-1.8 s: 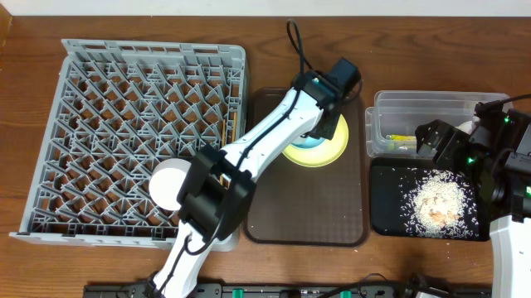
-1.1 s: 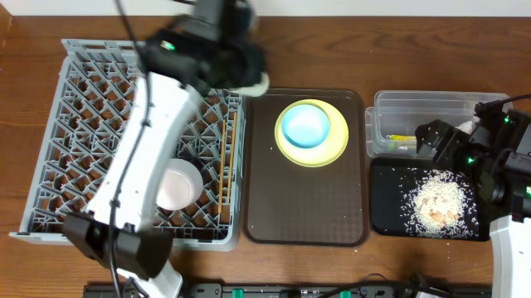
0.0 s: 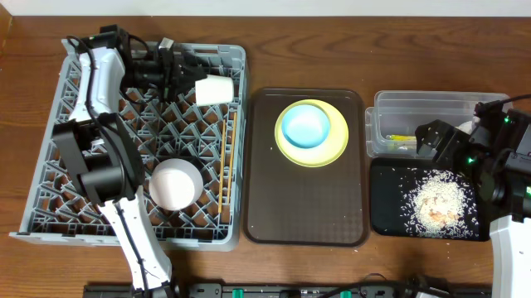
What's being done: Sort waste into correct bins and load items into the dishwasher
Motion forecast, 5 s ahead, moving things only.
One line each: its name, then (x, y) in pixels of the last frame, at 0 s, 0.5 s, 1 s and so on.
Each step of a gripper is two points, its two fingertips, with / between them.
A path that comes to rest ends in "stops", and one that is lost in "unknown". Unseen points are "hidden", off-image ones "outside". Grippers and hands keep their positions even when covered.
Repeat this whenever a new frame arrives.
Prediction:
white cup: (214, 90) (204, 98) (196, 105) (195, 111) (193, 113) stops
robot's left gripper: (204, 79)/(205, 78) (196, 86)/(197, 83) (168, 108)/(190, 84) (150, 101)/(183, 76) (206, 83)/(208, 83) (196, 100)/(197, 100) (169, 116)/(170, 115) (201, 93)/(227, 89) (298, 117)/(322, 123) (319, 133)/(335, 139) (317, 140)/(327, 144)

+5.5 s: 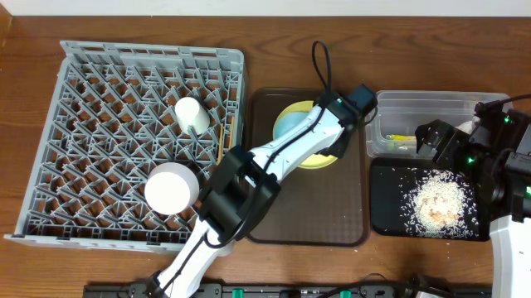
light blue bowl: (298, 132) (265, 124) (226, 125) (260, 147) (267, 167) (272, 174) (280, 176) (285, 173) stops
yellow plate: (309, 134) (309, 134) (309, 134) (310, 134) (319, 131) stops
robot's left gripper: (317, 143)/(319, 143) (293, 120)/(295, 121) (229, 118)/(230, 117) (204, 117)/(204, 116) (197, 126)/(201, 119) (232, 123)/(253, 122) (275, 157)/(297, 164) (276, 173)/(297, 181) (273, 172)/(301, 182) (267, 175)/(302, 187) (283, 150)/(310, 159)

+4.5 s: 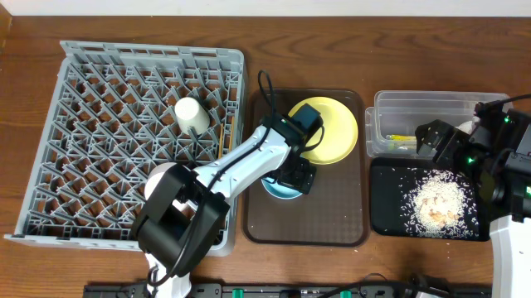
light blue bowl: (285, 175) (285, 174) (285, 174) (283, 175) (269, 145) (244, 64) (216, 50) (199, 70) (193, 75) stops
robot's left gripper: (267, 175)/(302, 187) (283, 150)/(310, 159) (302, 178)/(323, 190) (297, 187)/(306, 191) (302, 181)/(304, 181) (260, 62)/(261, 62) (216, 41)/(216, 40) (180, 54)/(180, 49) (148, 64)/(141, 42) (168, 36)/(168, 14) (285, 104)/(298, 103)

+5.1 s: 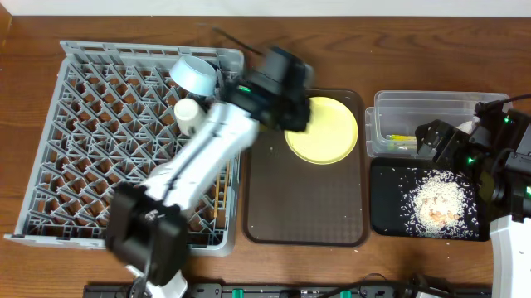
yellow plate: (320, 130) (317, 139) (303, 158) (301, 157) (300, 157) (297, 155) (295, 157) (295, 159) (299, 161) (307, 168) (315, 174)
robot's left gripper: (304, 117)/(306, 117) (302, 158)/(303, 158) (278, 177)/(283, 180) (328, 149)/(353, 162) (325, 161)/(346, 174) (329, 167)/(331, 168) (324, 153)/(325, 154) (286, 147)/(298, 150) (322, 179)/(323, 179) (334, 187)/(336, 187) (281, 150)/(302, 155)

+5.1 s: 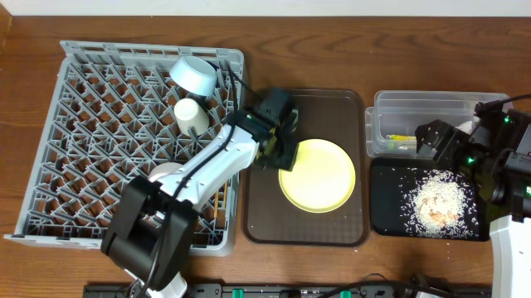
yellow plate: (317, 175) (317, 175) (317, 175) (315, 176) (299, 171) (294, 171) (302, 178) (311, 185) (321, 194) stops
robot's left gripper: (277, 157)/(294, 161) (271, 167)/(288, 171) (277, 166)/(289, 169) (283, 168)/(284, 169) (260, 150)/(261, 150) (228, 133)/(231, 133) (293, 168)/(294, 168) (336, 205)/(338, 206) (336, 196)/(351, 202) (284, 177)/(306, 183) (273, 184)/(303, 194)

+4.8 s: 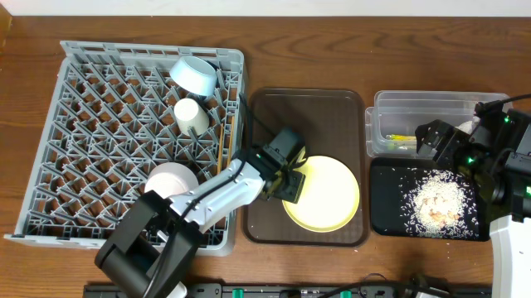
yellow plate: (320, 194) (320, 194) (338, 205) (308, 186) (281, 161) (237, 131) (199, 110) (199, 123) (199, 129) (203, 130) (204, 131)
robot's left gripper: (279, 184)/(299, 191) (282, 188)/(293, 192) (304, 188)/(306, 188) (278, 164)/(280, 164) (256, 144)/(257, 144) (220, 114)/(222, 114) (184, 100)/(186, 100) (202, 101)/(204, 102) (175, 94)/(214, 100) (157, 123)/(191, 118) (181, 128)/(198, 125)

